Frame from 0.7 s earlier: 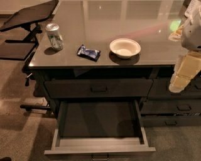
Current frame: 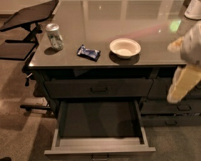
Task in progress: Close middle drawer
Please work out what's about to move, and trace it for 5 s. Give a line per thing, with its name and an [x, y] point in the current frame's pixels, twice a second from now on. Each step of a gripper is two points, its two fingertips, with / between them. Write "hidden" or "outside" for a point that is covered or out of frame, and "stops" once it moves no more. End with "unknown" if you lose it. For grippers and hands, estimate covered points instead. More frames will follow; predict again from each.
gray drawer with metal handle: [99, 128] [99, 128] [99, 128] [99, 128] [99, 128] [99, 128] [99, 127] [99, 127] [99, 122] [99, 116] [99, 110]
robot gripper: [168, 48]/[171, 101] [161, 76]/[163, 125] [153, 103]/[155, 149] [147, 124]/[149, 153] [141, 145]/[143, 158] [137, 158]/[139, 160] [135, 158]/[137, 160] [134, 157]/[136, 160] [132, 149]/[133, 153] [130, 138]/[130, 147] [128, 127]/[128, 152]

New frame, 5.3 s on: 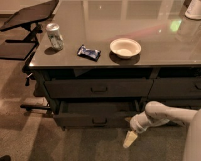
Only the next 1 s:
gray drawer with metal handle: [99, 105] [99, 99] [99, 96]
robot gripper: [125, 119]/[125, 147] [124, 111]/[123, 137] [123, 107]/[121, 132]

